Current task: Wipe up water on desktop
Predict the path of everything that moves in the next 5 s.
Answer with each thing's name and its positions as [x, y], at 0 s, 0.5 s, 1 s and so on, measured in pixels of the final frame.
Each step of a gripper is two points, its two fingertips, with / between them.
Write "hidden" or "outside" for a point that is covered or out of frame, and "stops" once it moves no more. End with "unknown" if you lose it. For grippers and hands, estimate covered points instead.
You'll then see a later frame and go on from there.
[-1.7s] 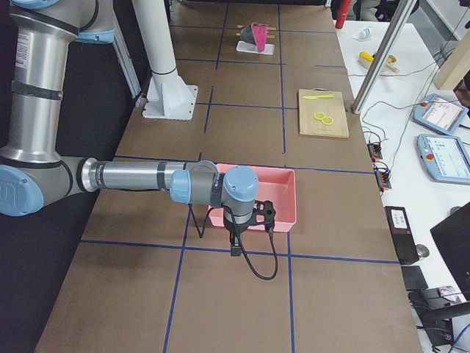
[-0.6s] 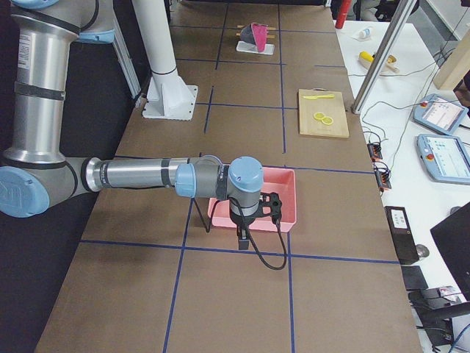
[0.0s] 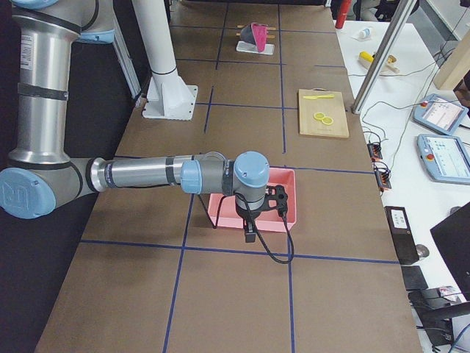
pink and grey cloth: [255, 35] [255, 35] [255, 35] [255, 35] [255, 35] [256, 35] [258, 34] [264, 35] [264, 49] [263, 63] [262, 70]
robot's left gripper: outside/[271, 2] [270, 7]/[267, 12] [261, 18]/[259, 24] [258, 22]/[255, 28] [257, 25]/[256, 27] [256, 25]/[256, 25] [260, 22]/[260, 23] [268, 23]/[269, 23] [269, 31]/[269, 31] [265, 42]/[265, 42] [264, 50]/[264, 50]
robot's right gripper: [246, 212]/[249, 237] [248, 208]/[250, 234] [248, 209]/[250, 234] [248, 209]/[250, 234] [248, 209]/[250, 234] [248, 209]/[250, 234] [252, 202]/[256, 227] [260, 179]/[270, 201] [274, 143]/[289, 159] [277, 102]/[292, 114] [261, 71]/[275, 81]

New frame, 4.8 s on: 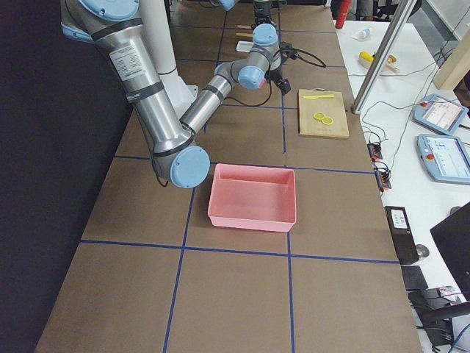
pink and grey cloth: [263, 71] [261, 70] [259, 69] [258, 68] [258, 67] [257, 65] [259, 77] [262, 89] [262, 96] [262, 102] [262, 107]
robot's left gripper: [265, 47]/[265, 47] [263, 50]/[263, 50] [261, 48]/[261, 48] [260, 47]/[260, 47] [260, 46]/[260, 46] [259, 47]/[261, 47] [257, 48]/[266, 47] [258, 47]/[267, 48] [256, 40]/[257, 47] [262, 18]/[258, 26] outside/[258, 7]
robot's right gripper: [270, 83]/[284, 94] [255, 66]/[269, 76] [252, 67]/[266, 76] [250, 66]/[265, 74] [248, 65]/[263, 73] [254, 69]/[257, 71] [256, 73]/[257, 74] [259, 86]/[260, 87] [264, 100]/[264, 101] [262, 105]/[263, 105] [261, 108]/[262, 108]

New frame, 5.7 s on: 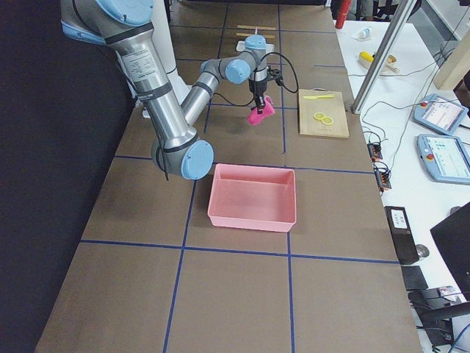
pink and grey cloth: [261, 111] [256, 114] [252, 117] [249, 122] [249, 129] [249, 128] [250, 124] [255, 125] [260, 126] [262, 136] [261, 152]
robot's right gripper: [259, 113]/[259, 113] [251, 119]/[251, 119] [247, 126]/[247, 127] [247, 111]/[247, 111] [246, 128]/[246, 129] [245, 148]/[245, 148] [247, 122]/[247, 122] [251, 107]/[251, 108] [257, 126]/[257, 126] [267, 124]/[267, 124] [267, 133]/[267, 133]

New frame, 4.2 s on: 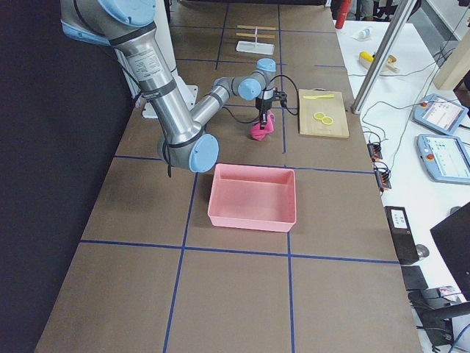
pink and grey cloth: [262, 126] [261, 143] [261, 159] [260, 176] [257, 197] [256, 207] stops
robot's right gripper: [262, 128]/[262, 129] [268, 122]/[268, 123] [265, 143]/[265, 144] [256, 179]/[257, 180] [253, 186]/[255, 195] [254, 186]/[257, 206] [251, 211]/[256, 235] [247, 226]/[248, 251] [249, 225]/[249, 251] [252, 224]/[253, 249] [253, 224]/[255, 249]

